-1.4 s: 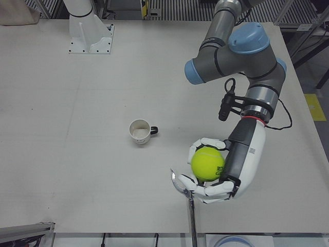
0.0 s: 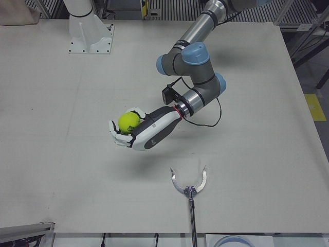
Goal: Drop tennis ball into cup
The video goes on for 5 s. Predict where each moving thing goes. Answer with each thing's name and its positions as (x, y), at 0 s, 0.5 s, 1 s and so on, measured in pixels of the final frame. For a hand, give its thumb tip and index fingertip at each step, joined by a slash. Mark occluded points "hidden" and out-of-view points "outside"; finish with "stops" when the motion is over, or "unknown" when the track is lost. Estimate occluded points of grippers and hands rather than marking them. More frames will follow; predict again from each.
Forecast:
yellow tennis ball: (130, 123) (127, 119) (125, 115) (127, 113) (135, 114) (143, 114) stops
robot hand: (125, 113)/(111, 121) (123, 110)/(107, 120) (121, 107)/(103, 119) (123, 106)/(104, 123) (131, 106)/(112, 132) (138, 106)/(120, 141) (137, 106)/(122, 143) (136, 105)/(123, 145) (135, 105)/(124, 147) stops

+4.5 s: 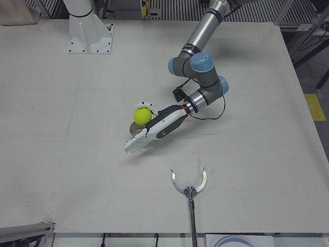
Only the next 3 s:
yellow tennis ball: (142, 116) (143, 116) (142, 117) (141, 118) (139, 121) (140, 128) (140, 132)
robot hand: (134, 106)/(124, 149) (134, 106)/(123, 149) (134, 106)/(122, 149) (132, 108)/(121, 150) (131, 110)/(121, 151) (136, 116)/(125, 155) (138, 118)/(127, 157)

